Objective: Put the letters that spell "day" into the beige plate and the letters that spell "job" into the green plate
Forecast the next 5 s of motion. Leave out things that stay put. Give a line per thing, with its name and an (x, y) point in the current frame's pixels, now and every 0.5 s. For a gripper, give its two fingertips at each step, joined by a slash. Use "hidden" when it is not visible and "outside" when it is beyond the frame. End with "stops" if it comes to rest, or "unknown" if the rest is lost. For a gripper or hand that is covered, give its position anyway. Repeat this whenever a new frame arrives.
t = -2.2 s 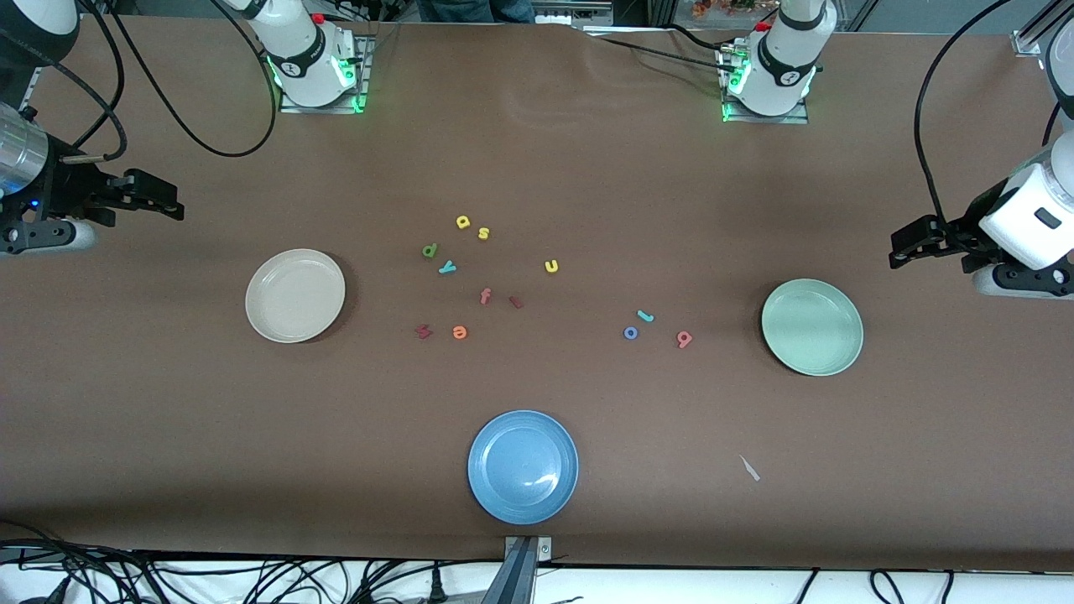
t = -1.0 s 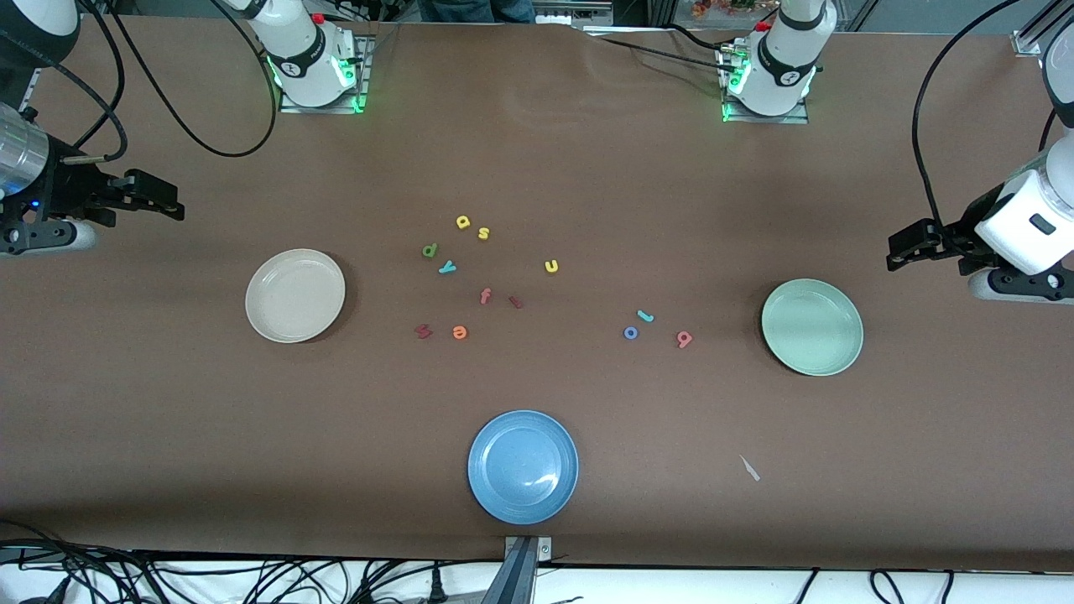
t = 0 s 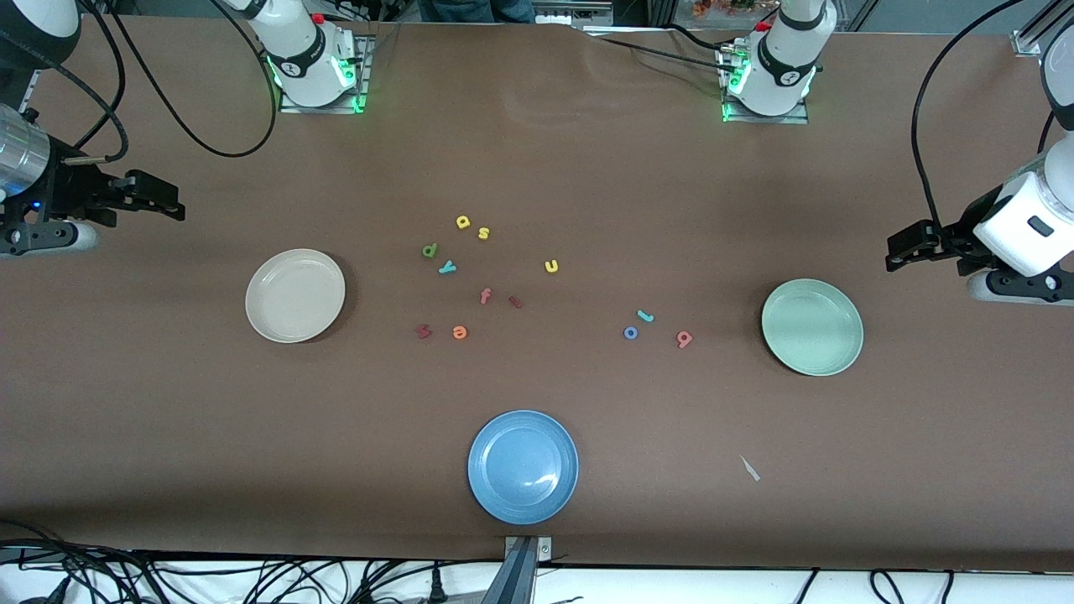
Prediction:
robot's left gripper: (889, 264)/(956, 268) (887, 265)/(953, 269) (887, 265)/(952, 269) (886, 264)/(951, 268) (885, 264)/(950, 268) (885, 264)/(950, 268) (885, 264)/(950, 268) (884, 264)/(950, 268) (833, 276)/(894, 275) (752, 307)/(803, 292) (696, 343)/(735, 319)
robot's right gripper: (118, 221)/(181, 215) (119, 221)/(181, 215) (119, 221)/(182, 215) (121, 221)/(182, 215) (121, 221)/(183, 215) (122, 221)/(183, 215) (122, 221)/(183, 215) (122, 221)/(183, 215) (132, 225)/(193, 219) (168, 232)/(229, 228) (221, 249)/(280, 247)

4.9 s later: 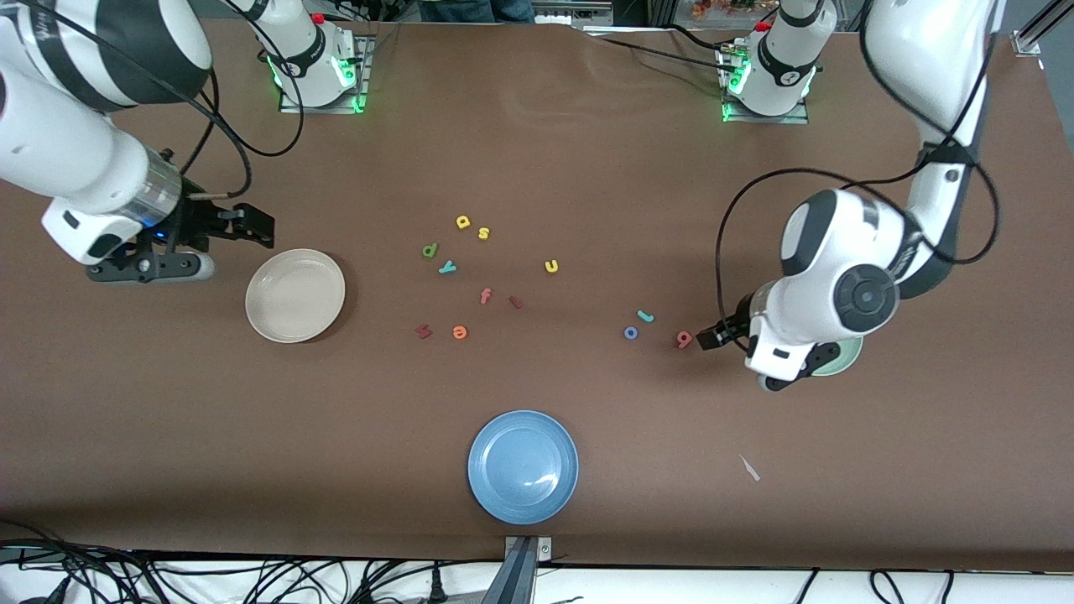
green letter d: (430, 252) (430, 252) (430, 252) (430, 252) (430, 252) (430, 252) (430, 252) (430, 252) (430, 252) (425, 252) (380, 261)
robot's left gripper: (704, 335)/(746, 312) (672, 354)/(705, 330) (668, 349)/(698, 330) (671, 346)/(698, 331) (670, 346)/(693, 333) (673, 344)/(686, 337) (709, 337)/(723, 330) (815, 317)/(831, 314) (830, 322)/(846, 320) (832, 325)/(857, 323) (803, 325)/(849, 316)
robot's right gripper: (209, 246)/(268, 242) (251, 257)/(308, 255) (290, 266)/(343, 266) (357, 239)/(404, 246) (387, 230)/(429, 243) (401, 238)/(438, 251) (405, 242)/(442, 254) (408, 242)/(440, 252) (413, 243)/(439, 251) (422, 247)/(433, 250) (384, 254)/(396, 255)

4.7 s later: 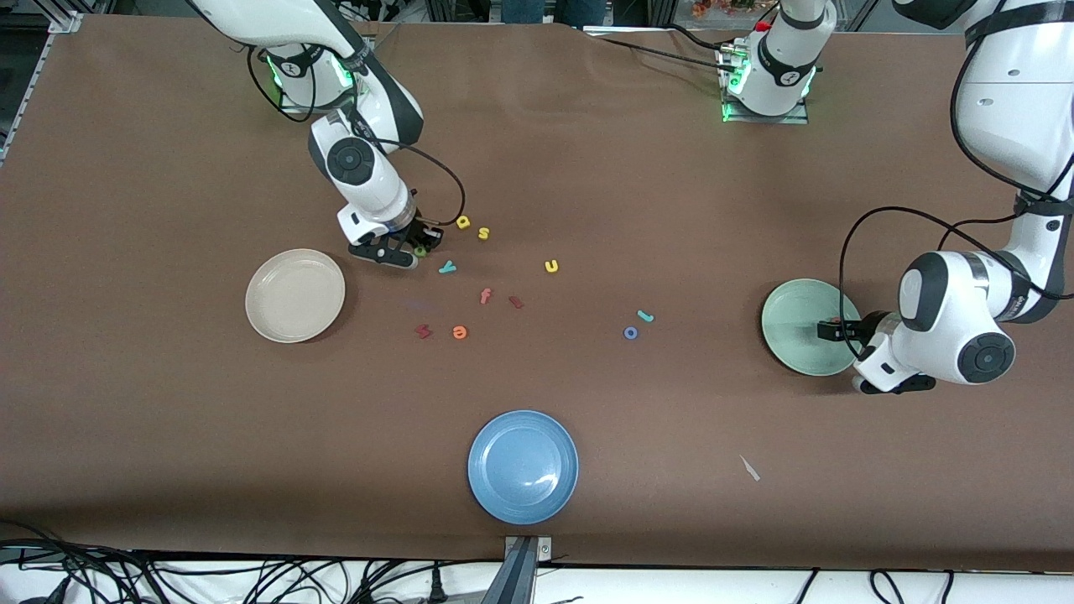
green letter d: (421, 252) (342, 270) (312, 294) hidden (310, 297) stops
teal letter y: (446, 267) (446, 267) (446, 267) (446, 267) (446, 267) (446, 267) (446, 267) (446, 268) (444, 270) (407, 272) (317, 280)
robot's left gripper: (823, 325)/(864, 322) (763, 325)/(805, 306) (684, 341)/(716, 307) (644, 334)/(668, 300) (641, 329)/(656, 302) (637, 324)/(648, 302) (640, 319)/(644, 313) (665, 327)/(668, 323) (777, 315)/(781, 311) (823, 309)/(828, 307) (815, 315)/(834, 307)
robot's right gripper: (416, 246)/(427, 249) (339, 264)/(352, 264) (279, 279)/(304, 276) (294, 279)/(328, 277) (376, 262)/(408, 269) (422, 265)/(452, 274) (435, 264)/(464, 273) (438, 266)/(461, 272) (446, 268)/(458, 271) (415, 266)/(426, 268) (307, 278)/(320, 278)

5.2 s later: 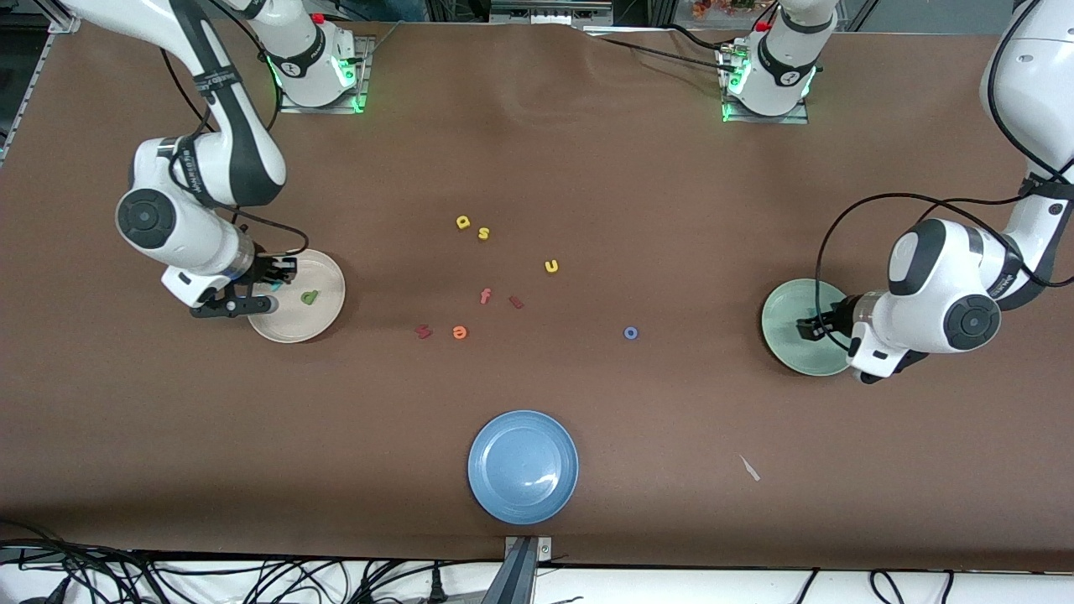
robot's left gripper: (803, 322)/(832, 308) (714, 334)/(748, 302) (649, 347)/(677, 312) (637, 342)/(664, 307) (624, 338)/(647, 304) (620, 345)/(637, 319) (623, 340)/(630, 329) (653, 348)/(659, 338) (757, 327)/(767, 319) (784, 320)/(795, 315) (790, 322)/(809, 315)
robot's right gripper: (275, 281)/(289, 280) (258, 279)/(296, 276) (342, 256)/(379, 262) (405, 230)/(438, 241) (432, 216)/(461, 232) (449, 206)/(474, 227) (453, 206)/(476, 227) (453, 207)/(475, 225) (461, 215)/(472, 223) (463, 217)/(468, 222) (444, 217)/(466, 234)

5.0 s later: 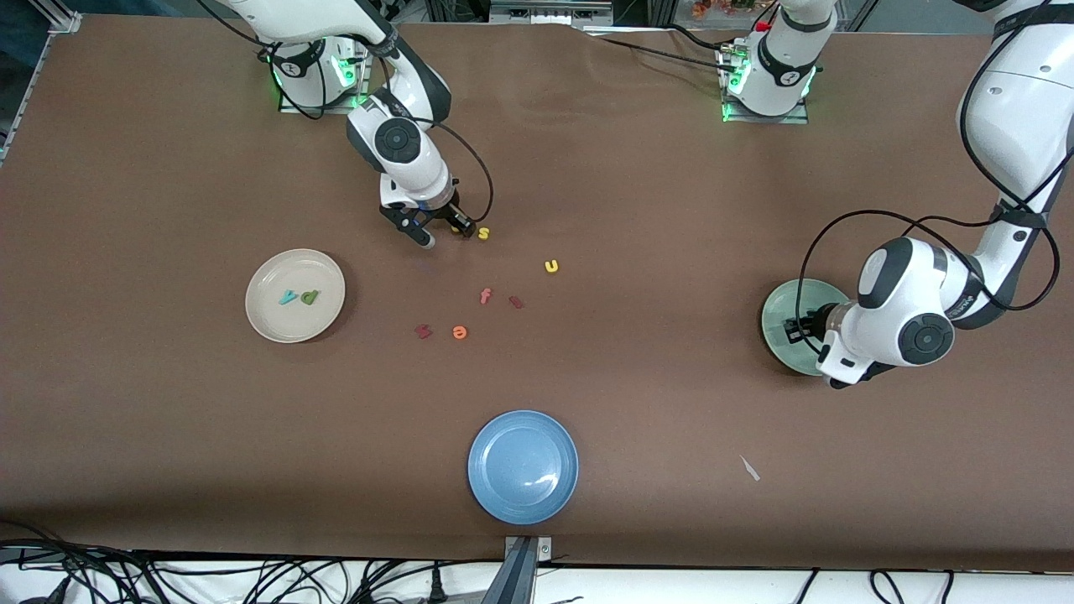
yellow letter a: (456, 228) hidden hidden hidden hidden hidden hidden (300, 280) (286, 273) stops
robot's left gripper: (791, 322)/(808, 315) (793, 332)/(838, 316) (822, 326)/(877, 307) (826, 322)/(885, 314) (816, 318)/(875, 312) (807, 316)/(867, 311) (786, 311)/(847, 307) (796, 309)/(857, 297) (823, 312)/(884, 308) (816, 307)/(876, 306) (813, 305)/(874, 305)
robot's right gripper: (446, 216)/(467, 233) (443, 219)/(464, 235) (446, 222)/(462, 234) (449, 224)/(459, 232) (448, 224)/(458, 232) (394, 226)/(407, 232) (294, 250)/(310, 254) (261, 257)/(287, 261) (244, 258)/(292, 265) (216, 263)/(271, 267) (144, 237)/(208, 231)

